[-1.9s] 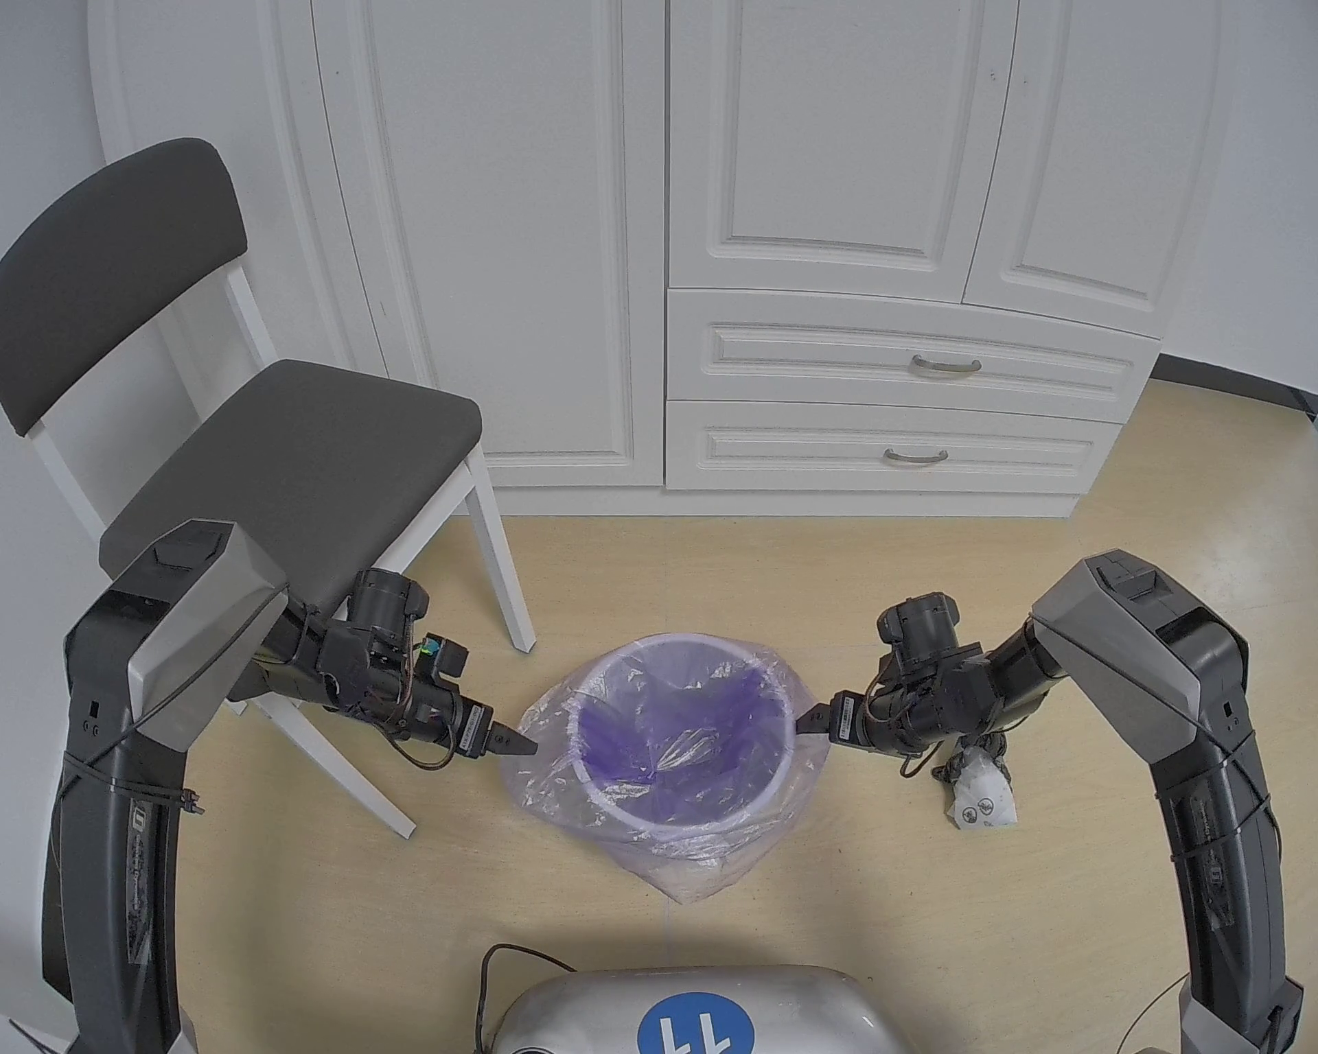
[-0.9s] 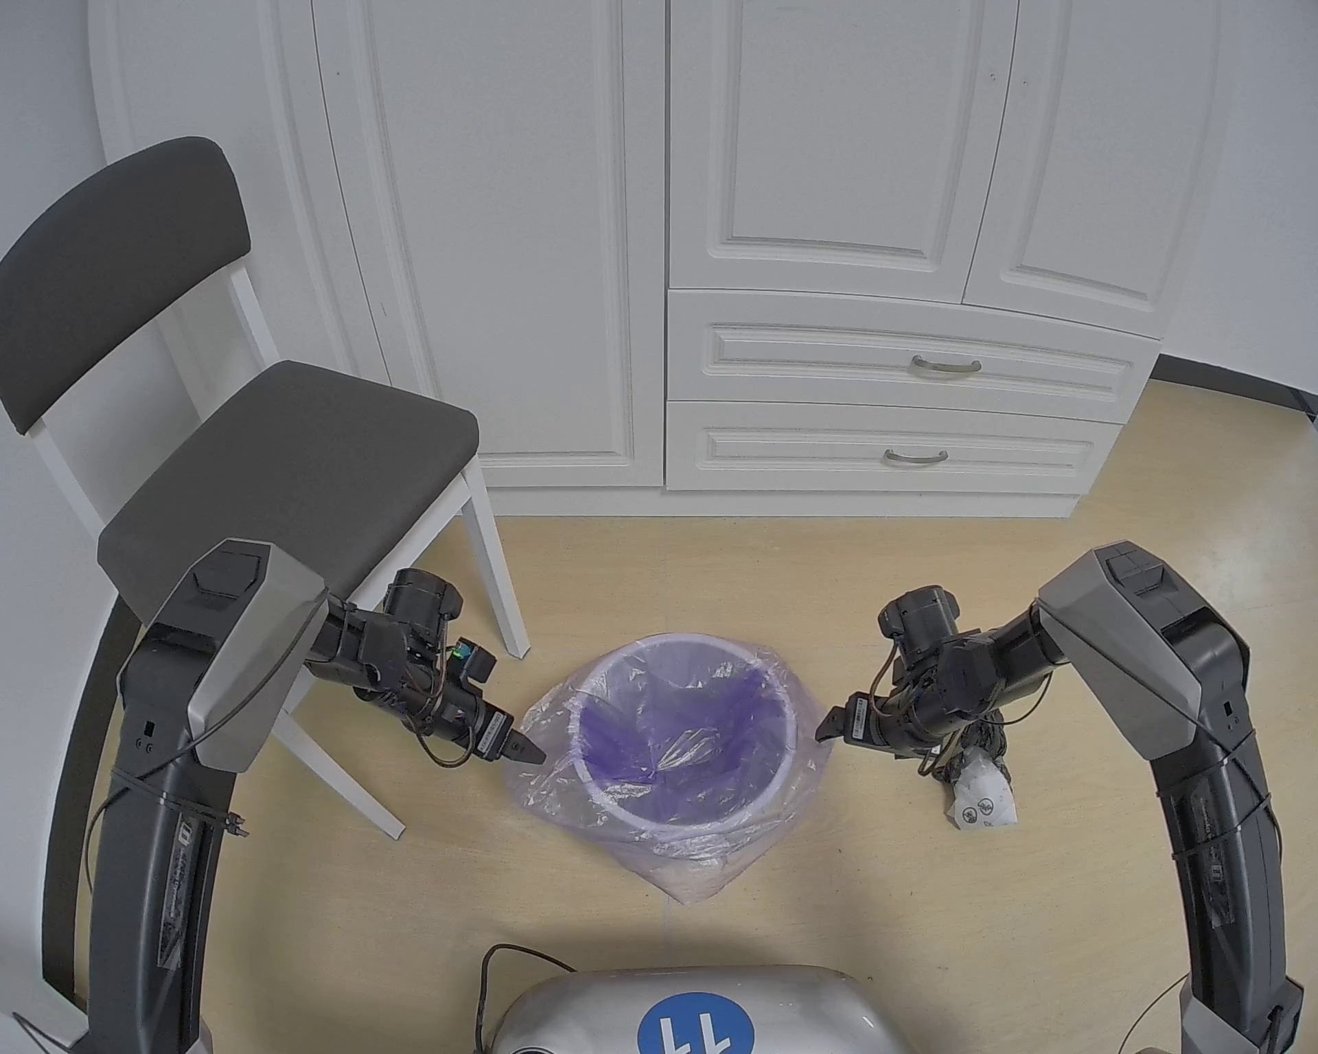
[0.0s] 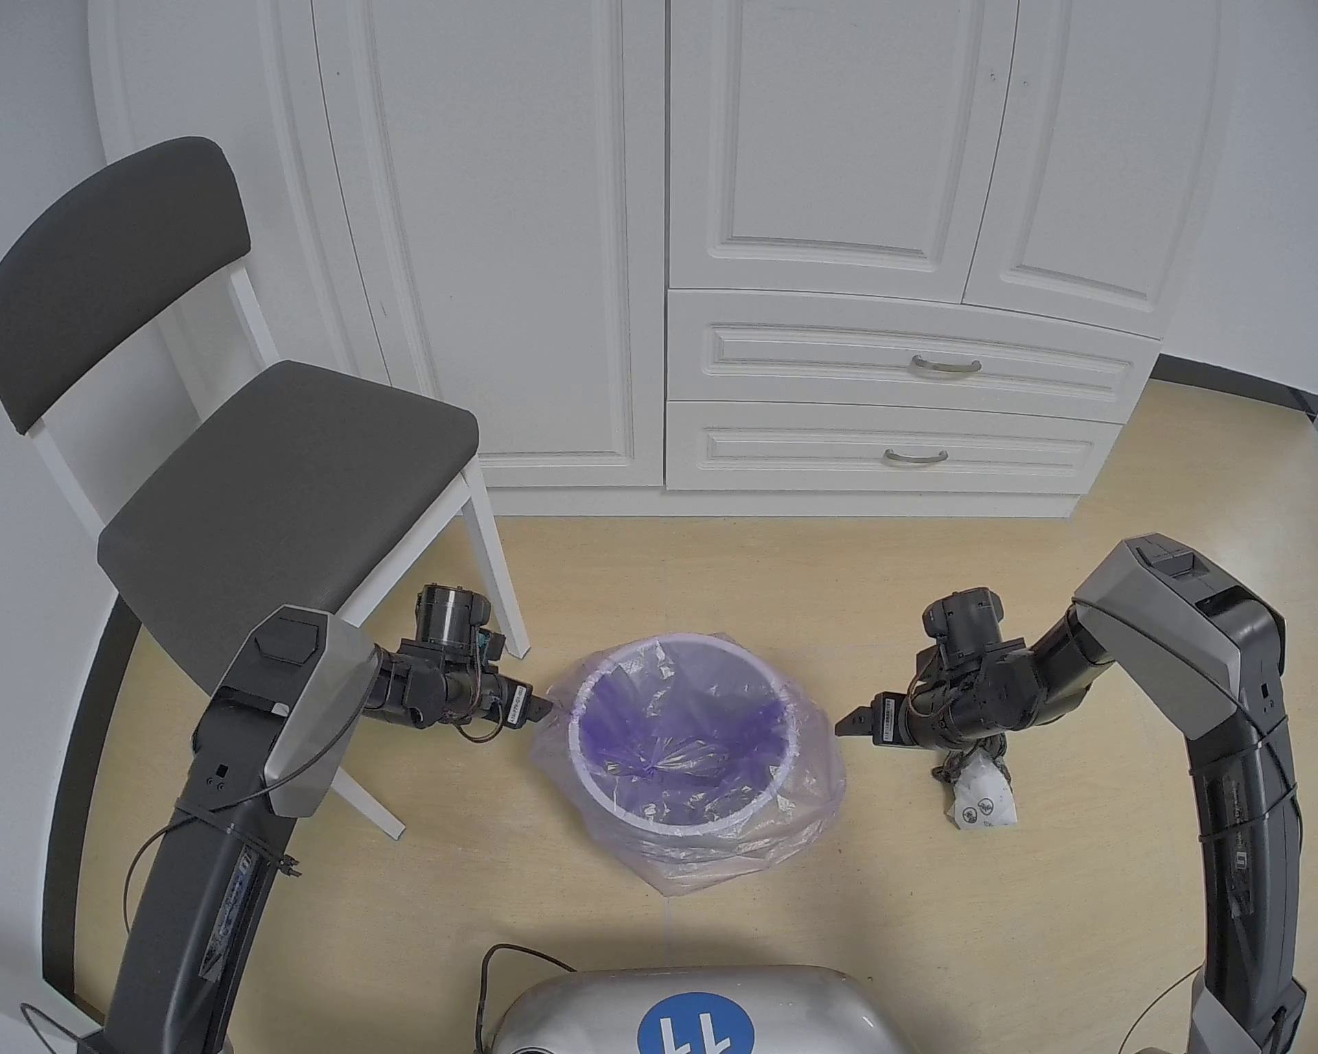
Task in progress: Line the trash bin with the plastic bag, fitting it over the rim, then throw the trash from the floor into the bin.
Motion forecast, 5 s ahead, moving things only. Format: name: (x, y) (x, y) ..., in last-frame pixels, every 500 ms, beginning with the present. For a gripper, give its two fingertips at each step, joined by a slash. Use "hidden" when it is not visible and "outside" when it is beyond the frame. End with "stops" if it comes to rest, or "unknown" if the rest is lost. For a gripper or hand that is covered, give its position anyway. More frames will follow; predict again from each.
robot's left gripper: (479, 678)/(547, 702) (486, 667)/(558, 679) (484, 668)/(556, 679) (481, 652)/(551, 663) (481, 655)/(544, 682) (485, 675)/(545, 705) (507, 697)/(563, 729) (518, 714)/(576, 740) (524, 686)/(582, 716) (514, 700)/(577, 717) (478, 682)/(543, 703)
robot's right gripper: (841, 733)/(912, 739) (828, 726)/(897, 733) (827, 778)/(894, 772) (796, 723)/(860, 721) (796, 740)/(860, 739) (796, 739)/(861, 740) (798, 739)/(863, 740) (798, 741)/(863, 741) (802, 734)/(869, 733) (810, 722)/(879, 723) (813, 739)/(882, 739)

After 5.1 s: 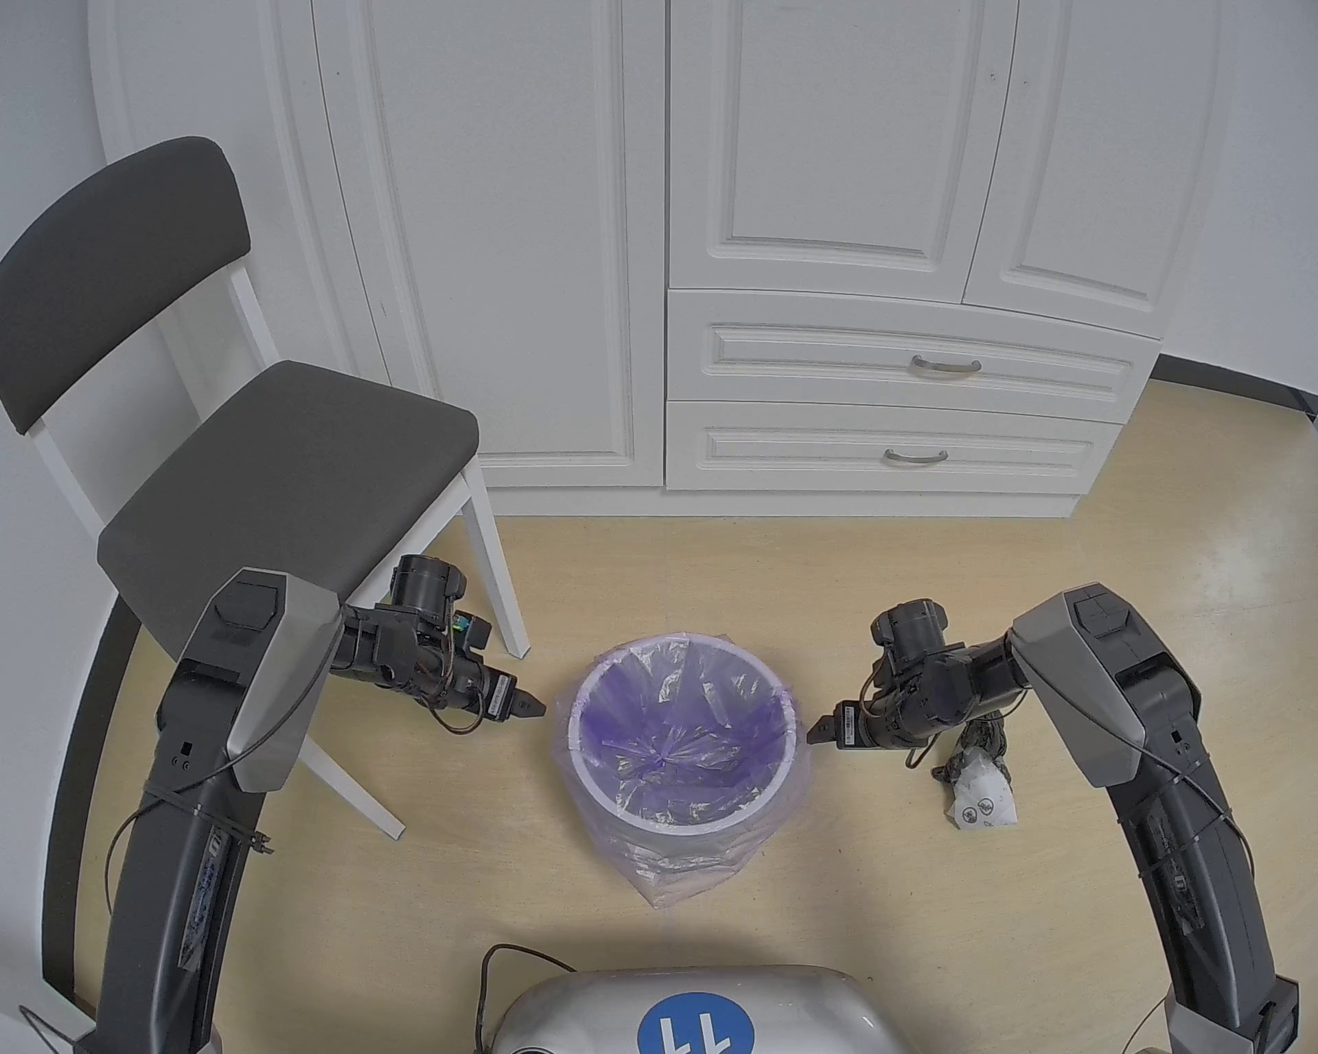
crumpled black and white trash: (978, 772) (978, 772) (978, 772) (978, 772) (978, 772) (978, 772) (978, 772) (978, 772) (978, 772) (974, 749) (964, 691)
robot's left gripper: (473, 683)/(538, 706) (471, 713)/(533, 748) (500, 696)/(561, 733) (501, 716)/(563, 752) (478, 711)/(541, 746) (500, 705)/(562, 741) (493, 706)/(556, 740) (459, 694)/(525, 732) (446, 687)/(510, 734) stops
robot's right gripper: (813, 740)/(883, 741) (815, 732)/(884, 734) (817, 736)/(885, 739) (792, 730)/(859, 730) (800, 723)/(865, 727) (801, 718)/(867, 722) (806, 714)/(873, 718) (897, 687)/(963, 686) (946, 687)/(1008, 682) (949, 742)/(1010, 735) (973, 728)/(976, 727)

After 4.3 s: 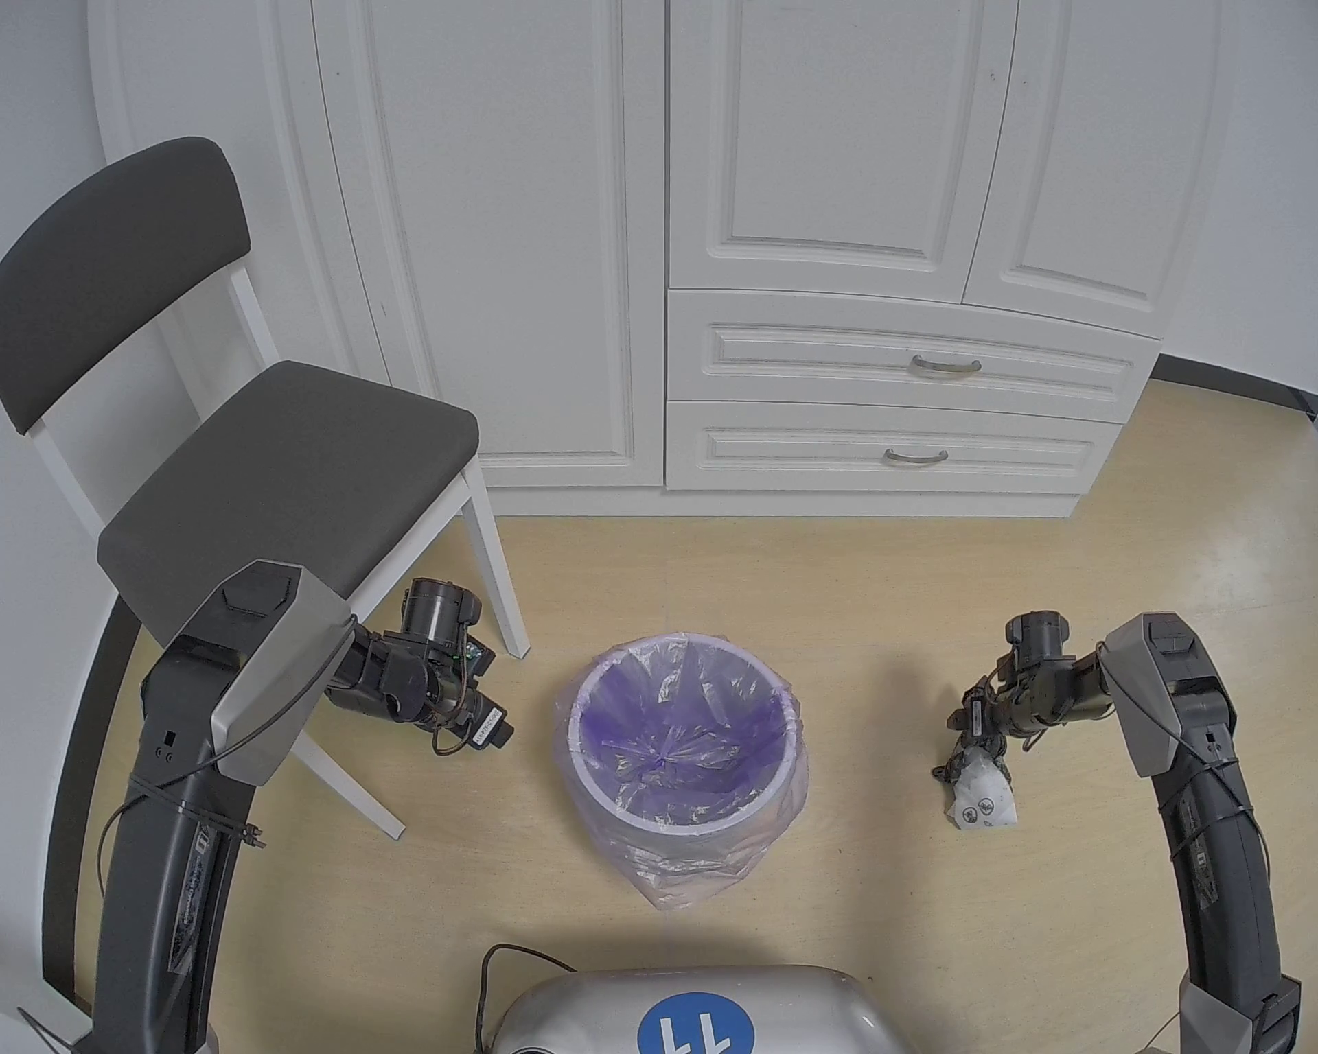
crumpled black and white trash: (978, 772) (968, 714) (958, 656) (927, 583) (769, 552) (694, 639) (686, 677) (689, 698) (691, 718) (678, 727) (678, 729)
robot's left gripper: (442, 683)/(507, 729) (443, 681)/(507, 727) (443, 670)/(509, 719) (445, 613)/(517, 668) (496, 529)/(588, 571) (393, 420)/(491, 444) (371, 398)/(469, 418) (372, 404)/(469, 425) (377, 407)/(474, 429) (375, 411)/(472, 433) (393, 425)/(490, 450)
robot's right gripper: (952, 723)/(1013, 717) (971, 746)/(986, 745) (972, 703)/(975, 703) (947, 574)/(951, 574) (785, 528)/(789, 529) (703, 638)/(707, 638) (703, 711)/(707, 711) (715, 710)/(719, 710) (713, 717)/(717, 717) (689, 732)/(741, 728) (701, 707)/(771, 698)

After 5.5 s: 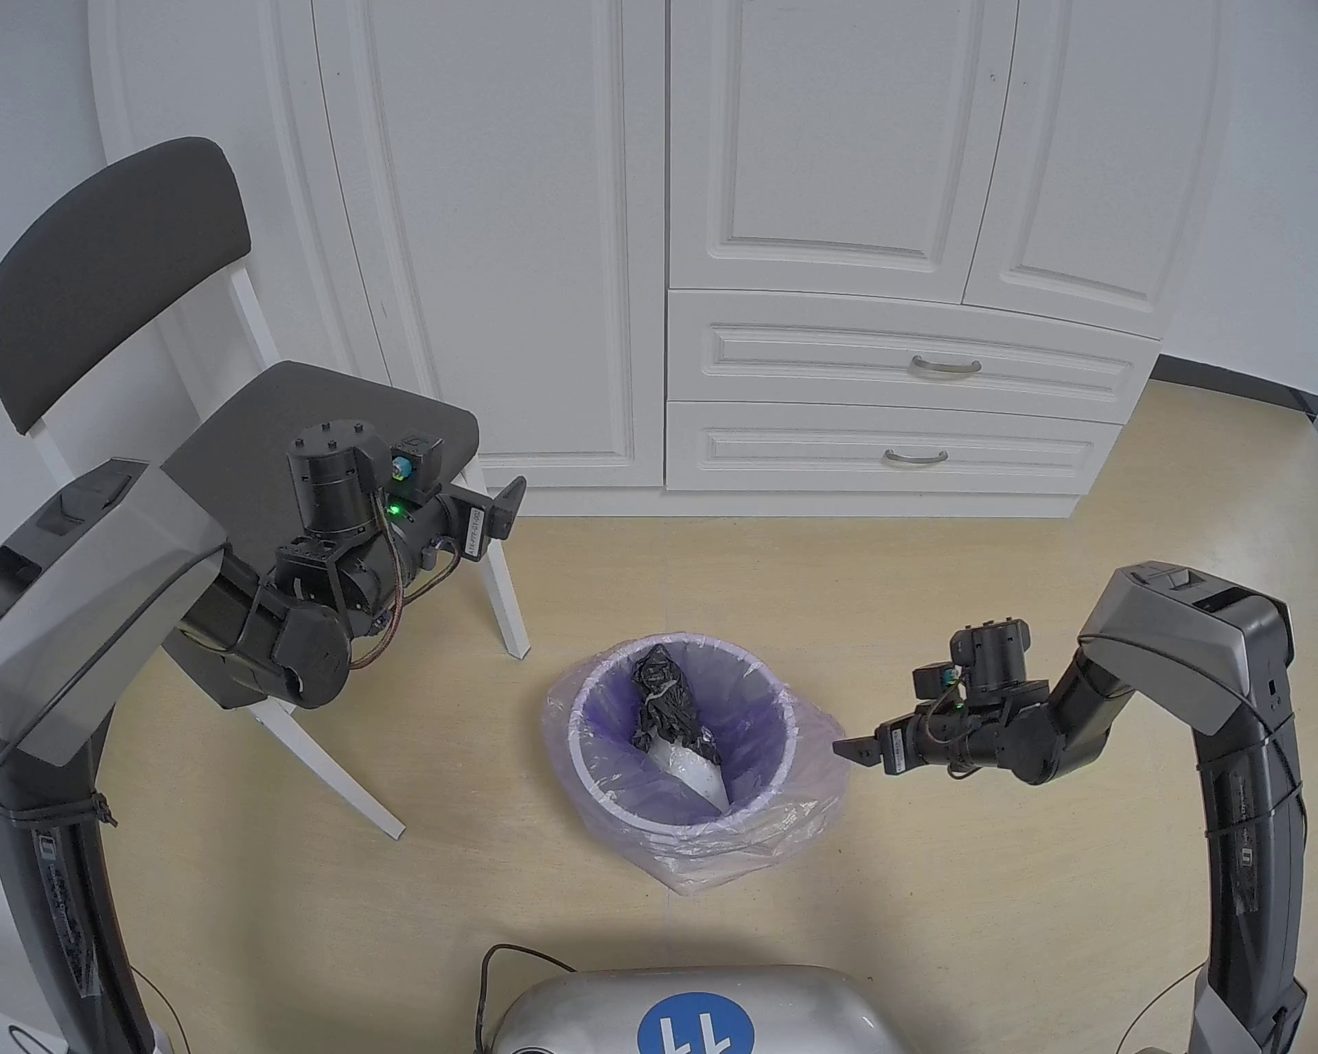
robot's left gripper: (422, 448)/(518, 481) (439, 471)/(534, 505) (407, 487)/(504, 517) (289, 368)/(393, 371) (204, 298)/(313, 284) (129, 354)/(236, 342) (123, 553)/(229, 570) (33, 512)/(129, 509) outside outside outside
robot's right gripper: (839, 747)/(904, 724) (833, 718)/(898, 701) (877, 663)/(945, 655) (990, 420)/(1064, 437) (1101, 305)/(1176, 340) (1219, 374)/(1292, 402) (1264, 543)/outside outside outside stops

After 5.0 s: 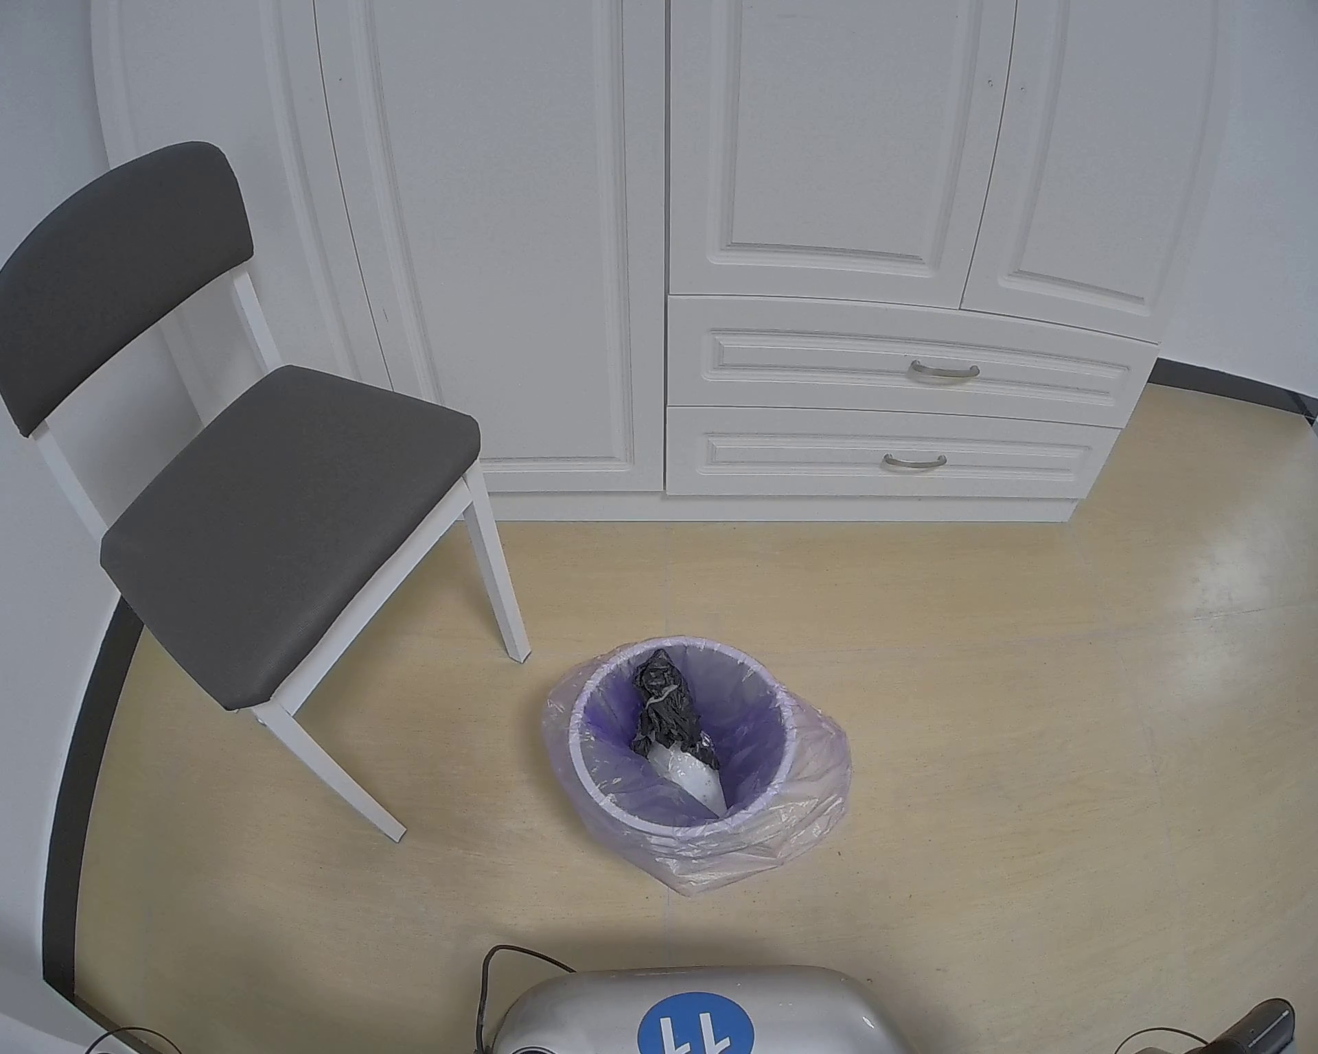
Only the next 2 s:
robot's left gripper: outside outside (36, 877)/(121, 909) (54, 886)/(147, 930) (55, 886)/(149, 931)
robot's right gripper: outside outside outside (1255, 868)/outside (1223, 901)/(1295, 853)

